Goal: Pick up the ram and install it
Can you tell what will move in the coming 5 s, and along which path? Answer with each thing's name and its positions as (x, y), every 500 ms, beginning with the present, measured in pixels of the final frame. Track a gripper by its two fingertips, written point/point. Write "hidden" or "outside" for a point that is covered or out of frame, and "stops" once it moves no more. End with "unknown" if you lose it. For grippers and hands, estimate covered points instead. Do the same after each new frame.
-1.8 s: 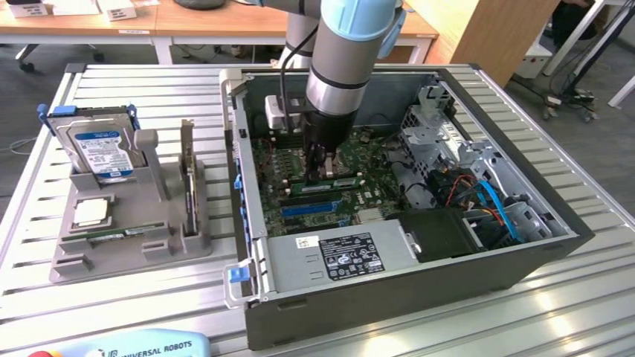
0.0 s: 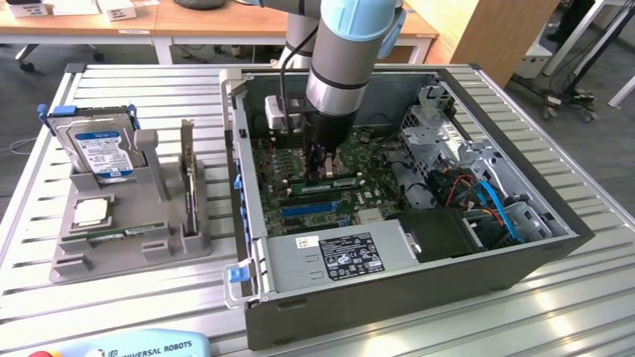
gripper: (310, 183)/(310, 183) (311, 181)/(311, 181) (312, 174)/(312, 174) (313, 168)/(313, 168) (314, 162)/(314, 162) (314, 161)/(314, 161) (315, 161)/(315, 161) (320, 160)/(320, 160) (328, 160)/(328, 160) (335, 159)/(335, 159) (340, 159)/(340, 159)

